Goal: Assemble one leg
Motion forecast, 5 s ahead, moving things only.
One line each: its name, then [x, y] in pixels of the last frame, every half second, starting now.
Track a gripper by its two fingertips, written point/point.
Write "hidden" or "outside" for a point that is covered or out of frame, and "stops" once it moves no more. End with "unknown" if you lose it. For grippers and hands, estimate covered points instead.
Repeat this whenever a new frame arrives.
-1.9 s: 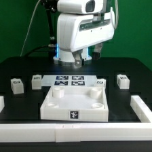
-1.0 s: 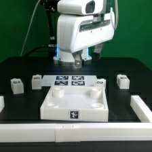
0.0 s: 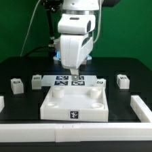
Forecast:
white square tabletop: [75, 104] [75, 104] [75, 104] [74, 105] [72, 106] [80, 108] [97, 112] [102, 113] [107, 113] stops
gripper: [76, 79]/[81, 71] [76, 91]/[78, 83] [76, 98]/[78, 88] [76, 96]/[78, 90] [77, 93]/[77, 92] [78, 94]/[78, 93] [93, 98]/[93, 97] [97, 98]/[97, 97] [100, 98]/[100, 97] [101, 99]/[100, 97] [101, 103]/[99, 93]

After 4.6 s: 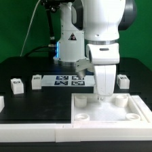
gripper: [101, 99]/[100, 97] [101, 103]/[99, 93] [101, 91]/[101, 83] [98, 81]/[104, 74] [97, 80]/[114, 76] [109, 77]/[129, 77] [106, 75]/[126, 75] [108, 74]/[128, 75] [113, 76]/[132, 76] [112, 79]/[131, 80] [113, 80]/[128, 81]

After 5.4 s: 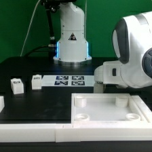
white table leg with tags: [122, 81] [122, 76] [121, 65] [124, 65] [127, 65] [128, 67] [128, 74] [128, 78] [133, 82] [136, 87] [135, 92]
gripper: [116, 80]/[125, 81] [117, 75]/[125, 76] [116, 64]/[126, 64] [119, 68]/[129, 68] [121, 60]/[131, 59] [122, 61]/[132, 60] [120, 70]/[131, 68] [120, 74]/[131, 72] [122, 76]/[134, 74] [127, 84]/[139, 82] [127, 88]/[139, 86]

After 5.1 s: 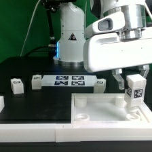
white table leg with tags: [135, 93] [134, 96] [134, 100] [135, 102] [135, 102] [136, 102] [136, 102] [136, 102] [136, 102] [134, 103] [134, 103]
gripper: [126, 88]/[138, 87] [125, 91]/[137, 90] [124, 97]/[135, 95] [127, 98]/[139, 97] [120, 100]/[146, 96] [122, 92]/[149, 88] [122, 92]/[149, 86] [119, 96]/[147, 90] [128, 95]/[142, 92] [127, 94]/[141, 93] [129, 93]/[141, 95]

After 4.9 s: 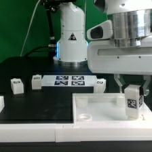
white table leg with tags: [134, 103] [135, 103] [137, 104] [137, 104] [137, 104] [135, 104] [134, 104] [135, 104] [137, 105] stops
gripper: [128, 93]/[141, 95] [131, 92]/[139, 96] [130, 91]/[146, 97] [127, 94]/outside [121, 98]/[149, 94] [128, 97]/[141, 95] [127, 96]/[141, 96] [131, 95]/[140, 97] [131, 93]/[142, 99] [127, 92]/outside [121, 97]/[151, 96]

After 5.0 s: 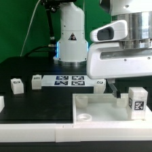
white table leg with tags: [137, 105] [135, 105] [134, 105] [135, 105] [136, 105] [137, 105] [137, 105] [137, 105] [139, 104] [138, 105] [137, 105]
gripper: [121, 97]/[151, 96] [123, 98]/[146, 96] [127, 98]/[141, 98] [128, 96]/[140, 99] [131, 96]/[138, 99] [126, 94]/[148, 100] [123, 96]/outside [127, 97]/outside [134, 96]/[146, 95] [132, 96]/[146, 97] [131, 95]/[143, 98]

